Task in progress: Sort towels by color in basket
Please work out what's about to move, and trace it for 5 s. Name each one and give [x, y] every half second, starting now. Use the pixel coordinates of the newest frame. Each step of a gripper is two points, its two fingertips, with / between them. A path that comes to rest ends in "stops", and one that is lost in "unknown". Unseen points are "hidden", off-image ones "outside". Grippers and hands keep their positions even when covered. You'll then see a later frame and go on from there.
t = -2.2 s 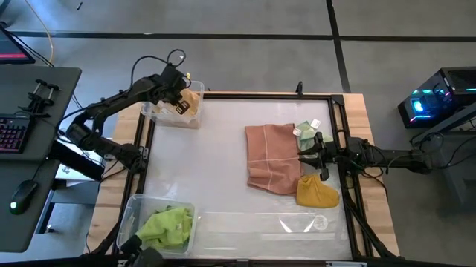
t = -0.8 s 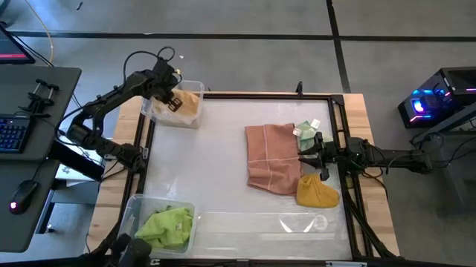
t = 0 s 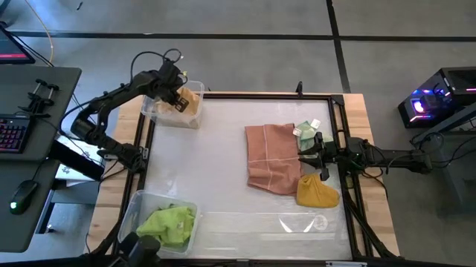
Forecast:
pink checked towel: [273, 159] [273, 159] [273, 159] [273, 159] [273, 159] [273, 159] [273, 159] [273, 159] [272, 158] [267, 167] [256, 184]
robot's left gripper: [176, 100]/[176, 100] [172, 95]/[177, 99] [174, 94]/[179, 99] [212, 112]/[214, 117] [230, 150]/[231, 157] [243, 161]/[243, 167] [243, 161]/[243, 167] [242, 161]/[243, 168] [242, 161]/[242, 168] [242, 162]/[242, 168] [238, 158]/[239, 165]
robot's right gripper: [298, 159]/[298, 155] [298, 159]/[298, 155] [298, 159]/[298, 155] [298, 159]/[298, 155] [298, 159]/[298, 154] [301, 154]/[300, 150] [294, 157]/[293, 153] [278, 157]/[279, 151] [271, 178]/[271, 169] [257, 177]/[257, 177] [253, 189]/[253, 189]

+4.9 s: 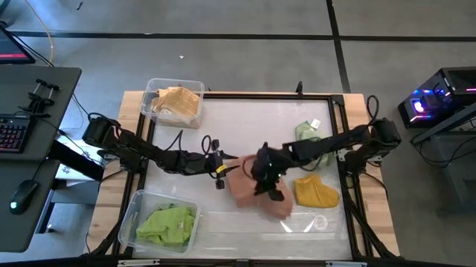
pink checked towel: [257, 186] [251, 175] [251, 175] [237, 172] [227, 163] [226, 159] [231, 160] [239, 168] [243, 172] [244, 166] [248, 177]
robot's left gripper: [239, 159]/[240, 165] [229, 150]/[231, 156] [213, 151]/[215, 157] [208, 145]/[210, 151] [201, 144]/[203, 150] [199, 147]/[201, 153] [198, 148]/[201, 154] [200, 147]/[203, 153] [205, 147]/[208, 153] [216, 153]/[218, 159] [238, 160]/[238, 166]
robot's right gripper: [255, 194]/[255, 193] [246, 171]/[246, 171] [249, 174]/[249, 173] [232, 179]/[232, 178] [215, 163]/[214, 160] [225, 155]/[224, 149] [245, 161]/[245, 159] [259, 162]/[259, 161] [262, 165]/[265, 159] [260, 157]/[261, 156] [261, 179]/[261, 178]

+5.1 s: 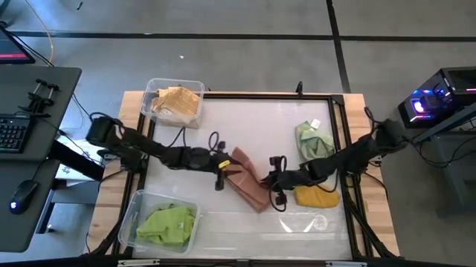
pink checked towel: [248, 180] [248, 183] [247, 186] [247, 185] [248, 183] [248, 180] [248, 178] [249, 173] [250, 173] [251, 161] [252, 144]
robot's left gripper: [242, 164]/[242, 171] [259, 169]/[257, 176] [258, 163]/[255, 172] [250, 159]/[249, 162] [241, 145]/[241, 146] [256, 162]/[254, 167] [255, 155]/[253, 163] [240, 153]/[240, 154] [239, 146]/[238, 150] [235, 135]/[235, 135] [227, 114]/[227, 114]
robot's right gripper: [261, 182]/[261, 182] [259, 185]/[259, 184] [259, 179]/[259, 178] [264, 176]/[264, 175] [268, 170]/[268, 169] [266, 168]/[266, 167] [263, 168]/[263, 167] [265, 168]/[265, 167] [265, 168]/[265, 167] [268, 158]/[268, 158] [279, 129]/[280, 128]

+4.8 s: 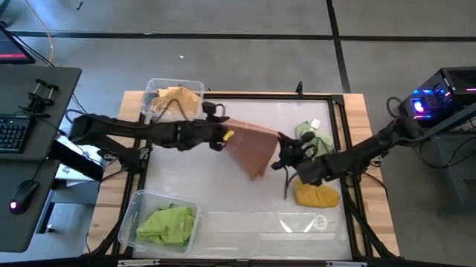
pink checked towel: [252, 145] [251, 141] [250, 161] [246, 120] [242, 152] [241, 163] [241, 161] [242, 159] [242, 159] [242, 159] [243, 168]
robot's left gripper: [229, 116]/[229, 116] [224, 123]/[224, 123] [222, 137]/[222, 137] [229, 110]/[229, 110] [223, 164]/[223, 164] [218, 161]/[218, 161] [208, 151]/[209, 154] [212, 156]/[213, 160] [222, 173]/[221, 177] [228, 167]/[228, 171] [227, 162]/[228, 166]
robot's right gripper: [278, 134]/[278, 133] [282, 134]/[283, 133] [282, 140]/[283, 139] [281, 112]/[281, 111] [272, 172]/[272, 171] [265, 154]/[265, 153] [260, 144]/[261, 143] [258, 144]/[260, 139] [255, 183]/[253, 177] [240, 186]/[238, 178] [241, 177]/[241, 176]

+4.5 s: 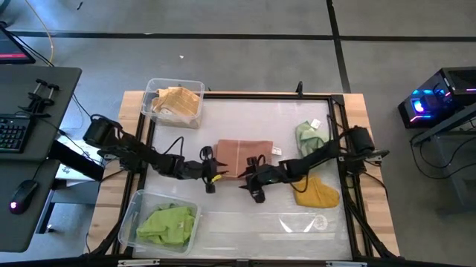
pink checked towel: [242, 159] [243, 168] [244, 177] [247, 188] [249, 187] [245, 185] [242, 171] [245, 169] [248, 167] [247, 169] [245, 172]
robot's right gripper: [240, 186]/[238, 178] [241, 177]/[241, 176] [243, 189]/[243, 189] [249, 195]/[249, 195] [250, 192]/[250, 191] [244, 173]/[244, 173] [241, 170]/[241, 170] [244, 185]/[244, 184] [249, 153]/[249, 152] [243, 157]/[243, 156] [239, 177]/[239, 176]

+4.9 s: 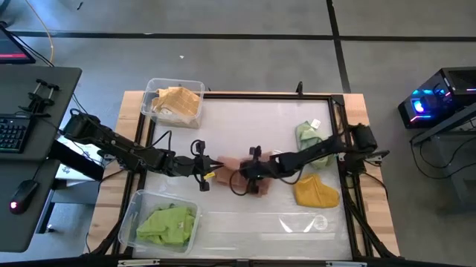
pink checked towel: [245, 173] [244, 171] [244, 169] [244, 167] [242, 178] [242, 200] [244, 202] [240, 189] [236, 178] stops
robot's right gripper: [241, 172]/[241, 171] [237, 186]/[236, 177] [247, 178]/[247, 168] [254, 167]/[255, 160] [253, 172]/[253, 171] [258, 195]/[258, 194] [257, 191]/[257, 190] [257, 166]/[257, 165] [253, 175]/[252, 174] [253, 173]/[253, 172] [255, 171]/[255, 168]

